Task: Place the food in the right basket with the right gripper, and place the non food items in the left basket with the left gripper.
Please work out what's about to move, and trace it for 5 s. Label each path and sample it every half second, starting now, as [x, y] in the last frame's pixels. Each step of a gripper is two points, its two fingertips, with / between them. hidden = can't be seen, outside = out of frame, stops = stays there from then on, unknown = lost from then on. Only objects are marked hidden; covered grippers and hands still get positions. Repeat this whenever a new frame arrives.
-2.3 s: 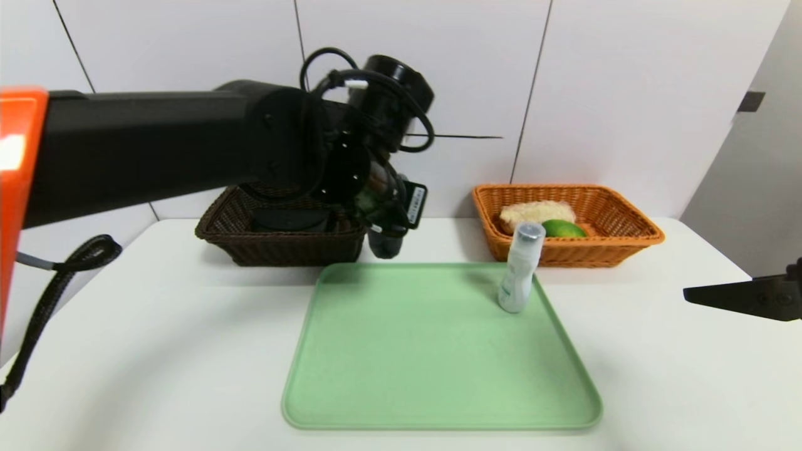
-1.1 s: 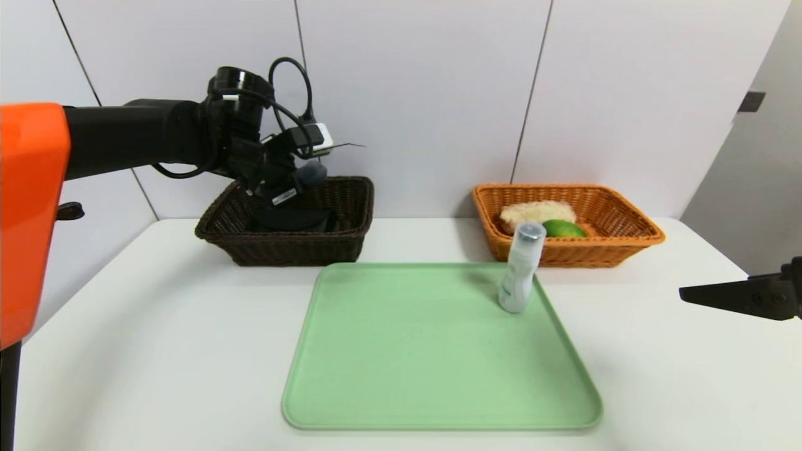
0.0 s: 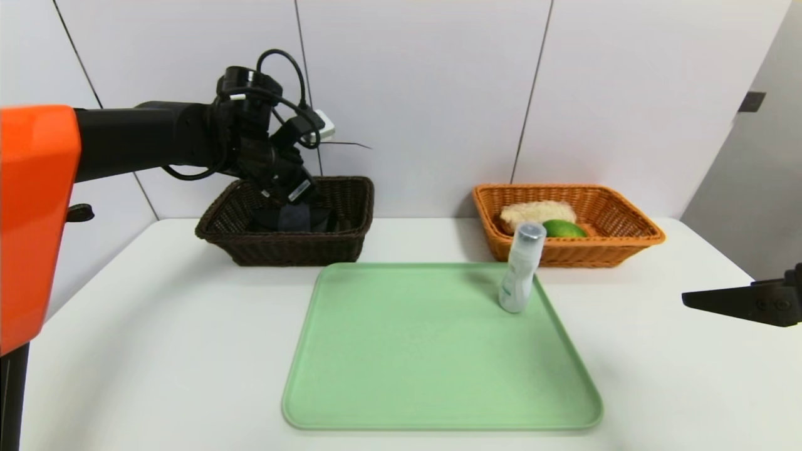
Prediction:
white plastic bottle: [521, 267] [521, 267] [521, 267] [521, 267] [521, 267] [521, 267] [521, 267] [521, 267] [521, 267] [530, 266] [541, 266]
robot's left gripper: [299, 164]/[325, 196] [362, 175]/[409, 189] [430, 208]/[482, 226] [456, 228]/[498, 263] [468, 236]/[505, 277] [487, 258]/[524, 301] [504, 261]/[541, 303] [513, 256]/[549, 297] [530, 259]/[566, 302] [543, 270]/[560, 289] [547, 263]/[558, 276]
robot's right gripper: [691, 301]/[756, 288] [693, 300]/[759, 288] [704, 295]/[772, 286] [705, 295]/[775, 286] [703, 296]/[772, 287] stops

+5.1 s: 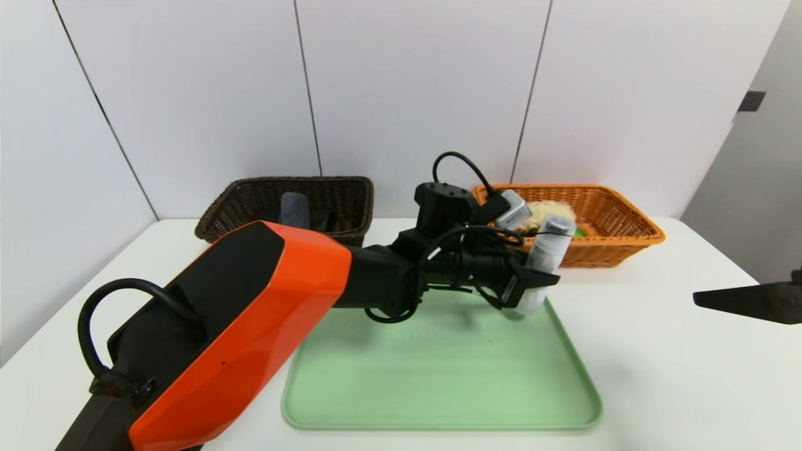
white plastic bottle: [543, 266] [524, 208] [415, 147] [341, 143] [347, 163] [348, 183] [351, 197] stops
robot's left gripper: [547, 260]/[559, 273] [518, 198]/[531, 208] [401, 141]/[412, 145] [344, 150]/[354, 153] [348, 164]/[358, 167] [350, 182]/[359, 185] [345, 184]/[365, 191] [318, 152]/[347, 159] [263, 146]/[302, 144] [181, 214]/[238, 215] [52, 307]/[132, 317]
robot's right gripper: [701, 300]/[770, 291] [705, 302]/[774, 293] [705, 305]/[773, 295] [707, 307]/[775, 296] [707, 313]/[775, 302] [706, 317]/[774, 306] [706, 317]/[774, 306] [707, 316]/[776, 305] [724, 320]/[795, 309] [781, 347]/outside outside

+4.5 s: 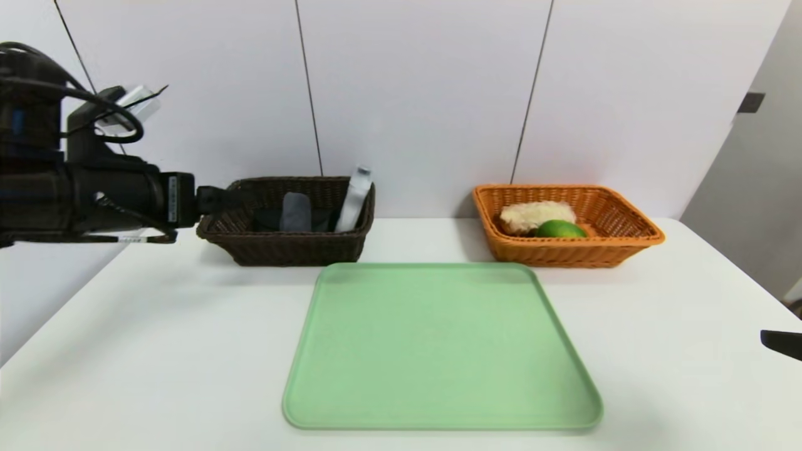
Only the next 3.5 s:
robot's left gripper: [188, 209]/[244, 209] [61, 301]/[139, 310] outside/[78, 412] outside outside outside outside outside
robot's right gripper: [777, 344]/outside outside outside outside outside outside outside outside

